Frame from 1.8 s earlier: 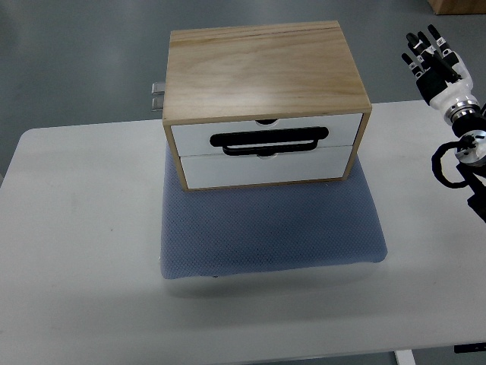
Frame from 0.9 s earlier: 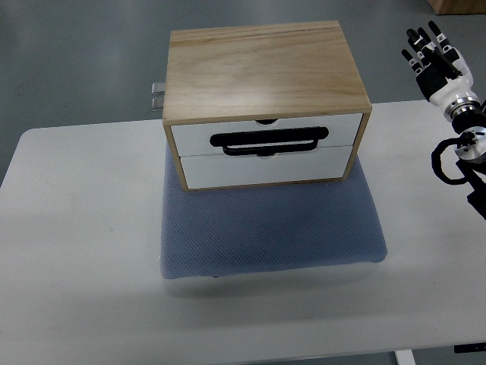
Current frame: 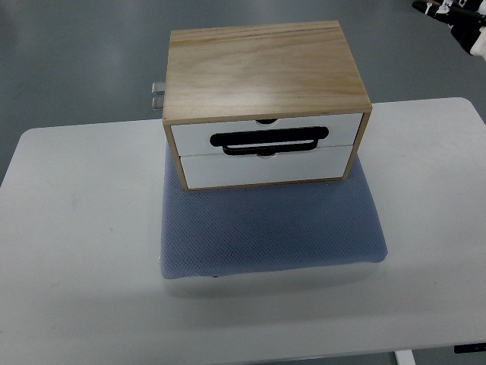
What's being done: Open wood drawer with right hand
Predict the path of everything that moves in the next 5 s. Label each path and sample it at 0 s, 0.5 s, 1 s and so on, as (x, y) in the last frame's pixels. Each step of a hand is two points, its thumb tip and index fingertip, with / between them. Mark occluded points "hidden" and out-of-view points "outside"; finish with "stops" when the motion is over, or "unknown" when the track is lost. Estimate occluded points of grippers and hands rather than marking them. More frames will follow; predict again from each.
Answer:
black and white robot hand: (414, 5)/(421, 0) (378, 30)/(346, 0) (363, 72)/(306, 19) (335, 105)/(269, 56) (322, 150)/(260, 111) (320, 166)/(267, 128) (309, 173)/(262, 132) (299, 178)/(255, 135) (296, 181)/(253, 138) (292, 184)/(250, 141) (291, 189)/(248, 146)

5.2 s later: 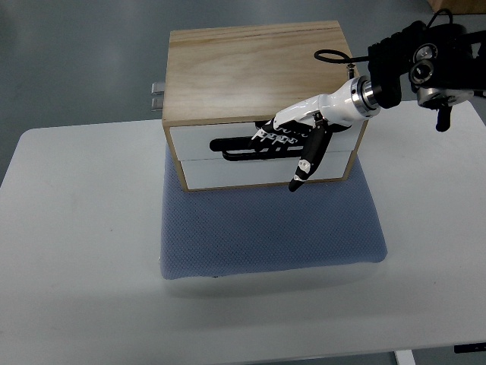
white-fronted wooden drawer with black handle: (267, 139) (267, 147) (268, 153) stops
black and white robot hand: (292, 190)/(248, 148) (295, 204)/(246, 163) (298, 215)/(242, 177) (297, 223)/(238, 185) (294, 233)/(234, 193) (295, 230)/(235, 190) (301, 219)/(242, 179) (305, 218)/(244, 179) (292, 183)/(226, 136) (344, 113)/(311, 84) (396, 42)/(397, 31)

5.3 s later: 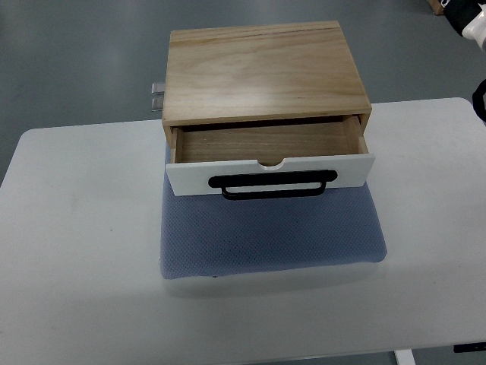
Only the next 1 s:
black and white robot hand: (428, 0)/(448, 0) (423, 12)/(448, 1) (429, 20)/(452, 10)

